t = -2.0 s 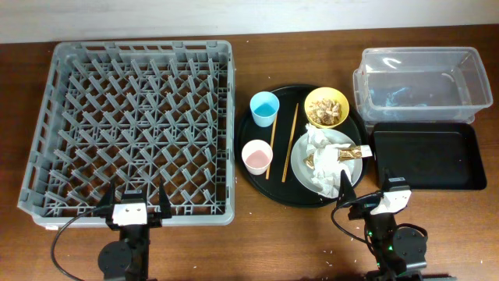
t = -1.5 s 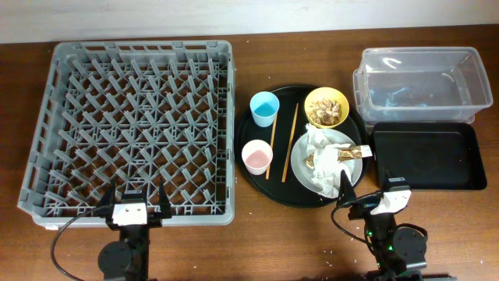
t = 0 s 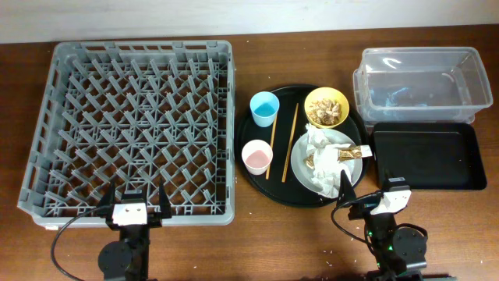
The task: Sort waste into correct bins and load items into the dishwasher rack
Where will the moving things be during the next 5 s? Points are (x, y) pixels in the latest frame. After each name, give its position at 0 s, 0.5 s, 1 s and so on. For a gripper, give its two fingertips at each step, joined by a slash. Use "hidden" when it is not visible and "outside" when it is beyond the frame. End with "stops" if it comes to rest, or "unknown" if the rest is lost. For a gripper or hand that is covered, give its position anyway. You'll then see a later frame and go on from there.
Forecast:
crumpled white napkin: (324, 148) (324, 148) (324, 148) (324, 148) (324, 148) (324, 148) (324, 148) (324, 148) (324, 148) (351, 114) (384, 72)
robot's right gripper: (344, 171)/(383, 168) (344, 171)/(383, 168) (344, 171)/(383, 168) (344, 171)/(383, 168) (339, 173)/(378, 167) (347, 173)/(388, 166) (353, 156)/(397, 152) (324, 140)/(355, 139) (318, 148)/(349, 163) (329, 161)/(329, 161) (357, 98)/(357, 98)

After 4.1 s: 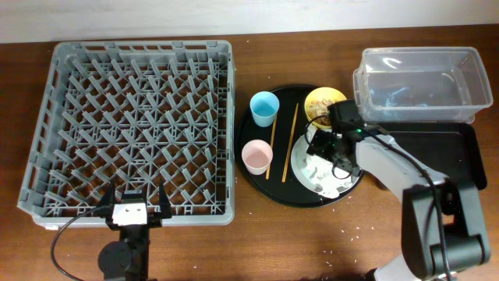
crumpled white napkin: (324, 148) (358, 106) (391, 63) (391, 85) (394, 90) stops
crumpled white napkin: (330, 176) (333, 178) (336, 179) (337, 180) (337, 180) (337, 180) (337, 180) hidden (405, 88) (408, 93) (408, 93)
robot's right gripper: (315, 148)/(346, 163) (330, 165)/(331, 165) (385, 79)/(385, 79) (390, 74)/(423, 91) (325, 135)/(358, 139) (322, 172)/(340, 173) (331, 163)/(331, 163) (431, 49)/(431, 49) (377, 55)/(413, 69) (265, 132)/(298, 134) (268, 152)/(283, 153)

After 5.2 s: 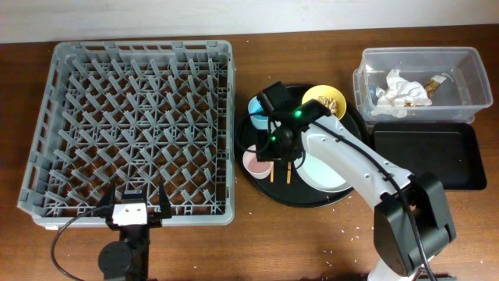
pink cup: (258, 162) (260, 162) (260, 159) (265, 147) (274, 111) (272, 100) (254, 105) (227, 117) (207, 133) (206, 123) (200, 116)
robot's left gripper: (114, 182)/(158, 179) (114, 182)/(158, 179) (114, 182)/(158, 179) (119, 179)/(162, 176) (118, 153)/(154, 145) (194, 127)/(207, 121) (211, 136)/(211, 120) (212, 132)/(209, 114) (216, 132)/(213, 117) (218, 134)/(216, 123) (207, 120)/(205, 116)
robot's right gripper: (257, 155)/(273, 155) (263, 159)/(276, 159) (272, 162)/(272, 161) (278, 147)/(278, 147) (293, 107)/(293, 107) (287, 100)/(287, 100) (268, 101)/(268, 101) (237, 118)/(237, 118) (216, 130)/(216, 130) (216, 125)/(216, 125) (244, 112)/(257, 116)

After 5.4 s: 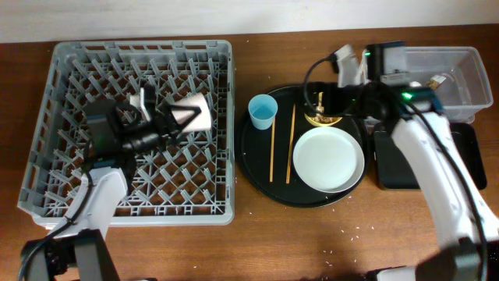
pink cup: (191, 113) (202, 147) (205, 164) (202, 169) (203, 173) (205, 175) stops
blue cup: (263, 112) (263, 112) (263, 112) (263, 112) (263, 112) (263, 112) (263, 112) (261, 112) (260, 113) (258, 81) (229, 90)
robot's left gripper: (196, 122)/(199, 111) (193, 143)/(218, 142) (195, 170)/(219, 174) (192, 177)/(216, 182) (184, 172)/(222, 179) (214, 102)/(249, 106) (201, 87)/(237, 86) (172, 91)/(207, 84) (193, 100)/(226, 93) (233, 91)/(236, 86) (237, 92)/(235, 87)
robot's right gripper: (295, 99)/(323, 99) (313, 101)/(348, 101) (314, 103)/(349, 103) (314, 103)/(349, 103) (313, 104)/(348, 104) (313, 104)/(349, 104) (282, 95)/(305, 96) (274, 110)/(278, 111) (276, 107)/(276, 107) (272, 77)/(272, 77) (239, 86)/(239, 86)

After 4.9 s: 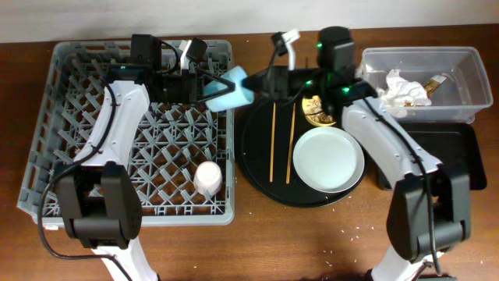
blue cup: (229, 90) (229, 91) (212, 103) (196, 122) (206, 131) (209, 132) stops
yellow bowl: (324, 105) (324, 105) (324, 105) (324, 105) (324, 105) (324, 105) (324, 105) (324, 105) (324, 105) (331, 107) (370, 115)
robot's left gripper: (237, 92)/(234, 87) (241, 94)/(240, 90) (204, 120)/(219, 112) (192, 121)/(216, 123) (190, 134)/(225, 139) (203, 84)/(241, 89) (260, 80)/(296, 85) (194, 66)/(233, 62) (177, 70)/(216, 64) stops
robot's right gripper: (243, 83)/(243, 83) (236, 85)/(241, 85) (270, 85)/(287, 93) (303, 111)/(332, 118) (305, 112)/(335, 119) (318, 92)/(352, 97) (335, 84)/(365, 91) (301, 90)/(321, 92) (297, 94)/(311, 93) (302, 109)/(302, 109) (330, 102)/(330, 102)

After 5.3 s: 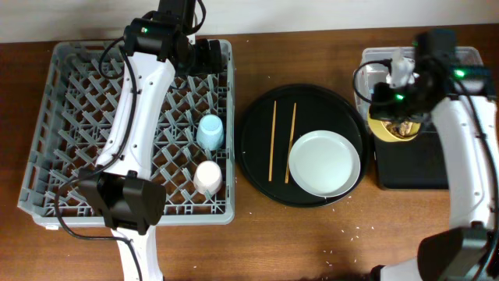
yellow bowl: (394, 119) (408, 143) (413, 133) (416, 135) (420, 136) (368, 113) (336, 101) (327, 104) stops
food scraps: (398, 125) (419, 165) (412, 165) (409, 165) stops
robot's left gripper: (177, 70)/(216, 64) (177, 70)/(216, 64) (177, 70)/(216, 64) (177, 70)/(216, 64) (177, 70)/(216, 64) (177, 70)/(216, 64) (177, 70)/(216, 64) (177, 70)/(216, 64) (177, 70)/(216, 64) (177, 70)/(216, 64) (184, 76)/(222, 70)
robot's right gripper: (372, 112)/(372, 112) (407, 131)/(407, 131) (423, 122)/(423, 122) (430, 124)/(430, 124) (433, 123)/(433, 123) (373, 110)/(373, 110) (306, 96)/(306, 96) (304, 106)/(306, 105) (310, 123)/(337, 117) (312, 136)/(335, 135) (364, 115)/(389, 123)

